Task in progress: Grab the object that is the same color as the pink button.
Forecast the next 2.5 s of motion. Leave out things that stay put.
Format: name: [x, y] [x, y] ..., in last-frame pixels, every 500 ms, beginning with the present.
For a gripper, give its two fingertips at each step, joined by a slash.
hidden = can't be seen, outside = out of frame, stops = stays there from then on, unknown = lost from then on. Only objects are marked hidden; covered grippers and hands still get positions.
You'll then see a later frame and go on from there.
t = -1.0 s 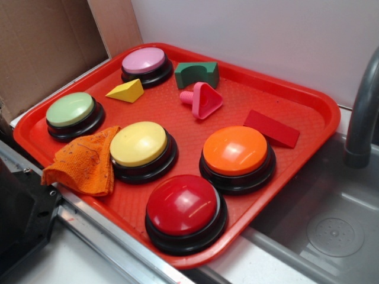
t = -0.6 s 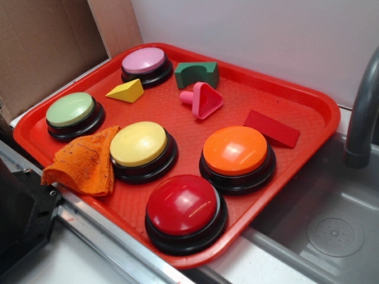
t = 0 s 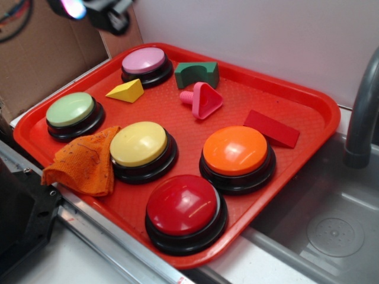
pink toy screw with triangular head: [203, 101] [203, 101] [203, 101] [208, 102] [199, 94] [189, 85]
robot's right gripper: [78, 17]/[111, 28] [156, 61]/[192, 74] [188, 88]/[224, 103] [193, 103]/[224, 120] [194, 112]/[209, 121] [181, 85]/[195, 93]

